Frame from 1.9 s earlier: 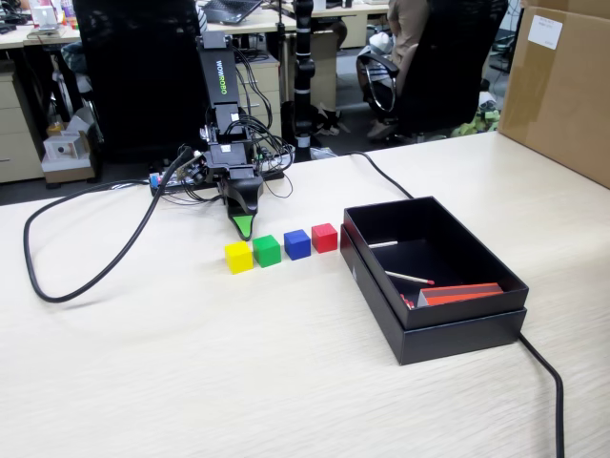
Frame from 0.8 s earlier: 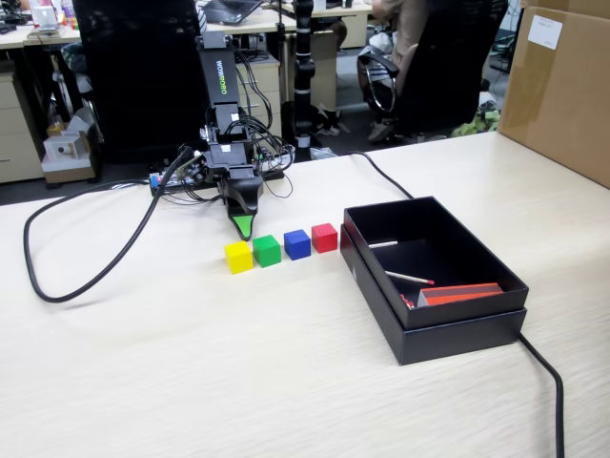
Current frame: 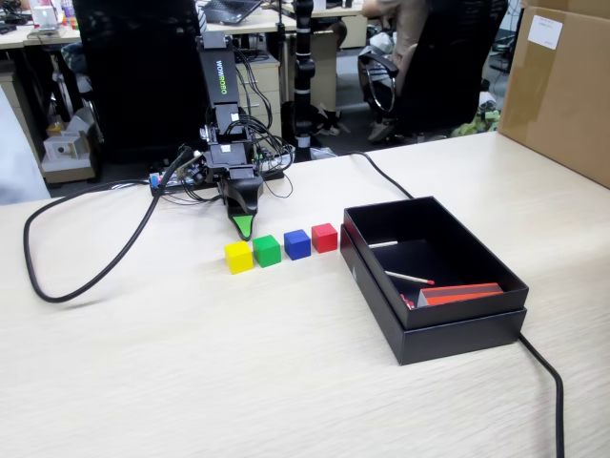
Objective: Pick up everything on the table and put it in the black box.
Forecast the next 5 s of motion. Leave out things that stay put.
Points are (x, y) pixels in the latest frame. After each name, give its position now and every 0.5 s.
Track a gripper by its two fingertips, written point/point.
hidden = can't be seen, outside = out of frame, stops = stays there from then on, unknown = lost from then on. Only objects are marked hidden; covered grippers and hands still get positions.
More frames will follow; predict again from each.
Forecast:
yellow cube: (238, 258) (238, 258) (238, 258) (238, 258) (237, 260) (352, 186) (404, 225) (409, 248) stops
green cube: (267, 251) (267, 251) (267, 251) (267, 251) (267, 251) (267, 251) (267, 251) (267, 251) (267, 251) (267, 251) (297, 205)
black robot gripper: (246, 239)/(247, 214) (243, 238)/(249, 219) (228, 233)/(234, 238) (232, 250)/(239, 270) (229, 259)/(232, 277) (334, 200)/(355, 199) (393, 232)/(415, 231) (363, 194)/(392, 188) (278, 213)/(290, 225) (256, 242)/(267, 267) (286, 215)/(297, 221)

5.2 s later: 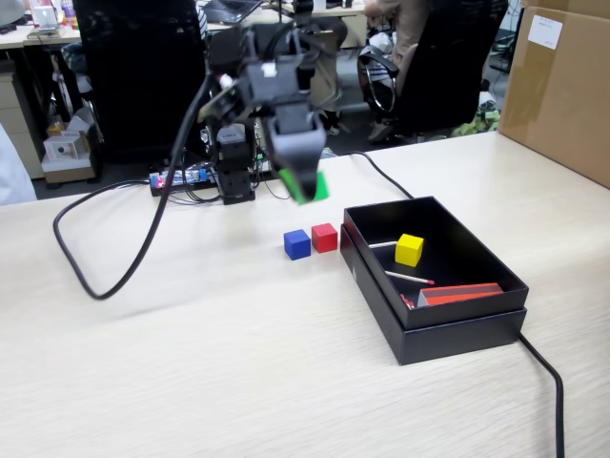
green cube: (310, 186) (390, 218) (396, 263) stops
blue cube: (297, 244) (297, 244) (297, 244) (297, 244) (297, 243) (297, 233) (327, 234) (368, 238) (403, 241) stops
black robot gripper: (299, 201)/(310, 198) (376, 224)/(399, 227) (373, 247)/(402, 256) (310, 189)/(332, 188) (284, 226)/(298, 246) (287, 230)/(294, 247) (312, 223)/(326, 234) (344, 212)/(371, 217) (358, 197)/(394, 197) (300, 192)/(325, 204) (302, 223)/(320, 245)

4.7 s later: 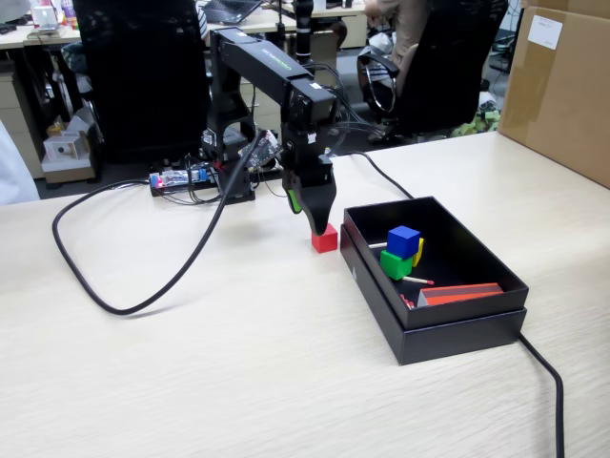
red cube: (324, 238) (324, 238) (330, 231) (332, 228) (332, 228) (332, 228) (332, 228) (332, 228) (332, 228) (330, 227) (319, 219)
black robot gripper: (296, 212)/(319, 234) (306, 232)/(320, 255) (306, 230)/(312, 240) (295, 212)/(310, 225) (287, 205)/(307, 222) (293, 200)/(320, 216) (311, 200)/(348, 210) (314, 206)/(353, 219) (303, 211)/(339, 229) (309, 221)/(336, 239) (310, 222)/(324, 234)

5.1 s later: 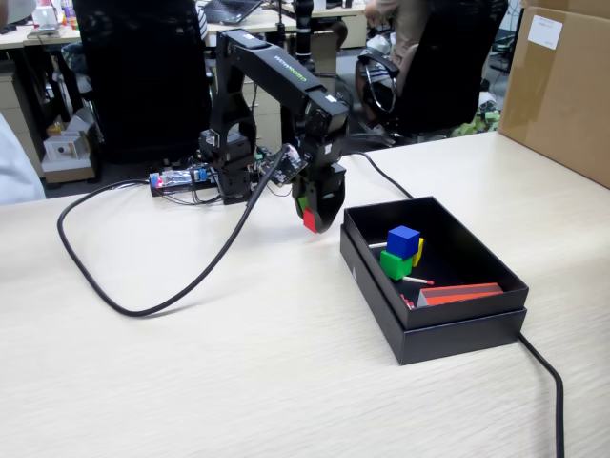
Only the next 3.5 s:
red cube: (316, 218) (388, 168) (416, 217) (411, 230) stops
black robot gripper: (307, 219)/(321, 232) (373, 177)/(396, 176) (403, 216)/(434, 214) (385, 225)/(427, 225) (292, 193)/(313, 182) (269, 200)/(282, 184) (264, 217)/(272, 197) (258, 234)/(261, 210)

